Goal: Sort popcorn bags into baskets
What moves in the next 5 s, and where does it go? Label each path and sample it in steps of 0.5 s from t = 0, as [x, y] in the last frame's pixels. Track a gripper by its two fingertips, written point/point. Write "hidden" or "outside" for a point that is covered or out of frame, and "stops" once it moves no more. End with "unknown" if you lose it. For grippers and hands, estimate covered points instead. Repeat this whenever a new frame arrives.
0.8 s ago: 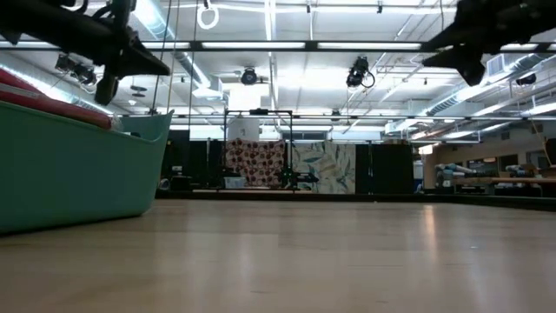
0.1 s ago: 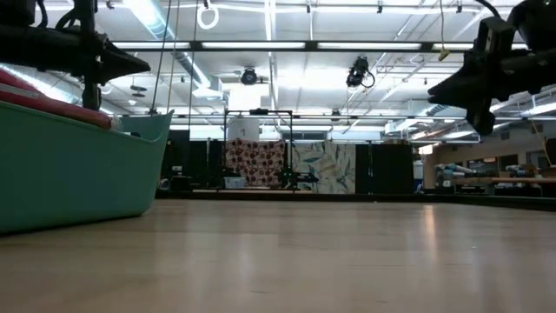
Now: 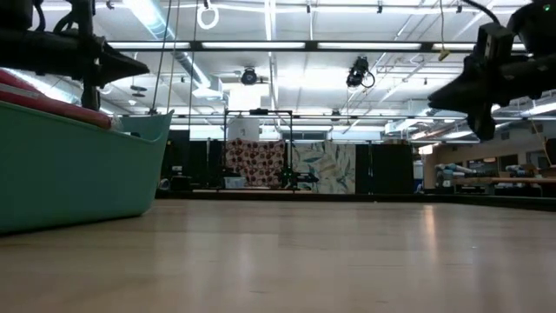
robot's left gripper: [153, 67]/[153, 67] [157, 81]/[157, 81] [157, 88]/[157, 85] [157, 81]/[157, 81] stops
robot's right gripper: [427, 98]/[428, 104] [427, 113]/[427, 116] [425, 120]/[426, 122] stops

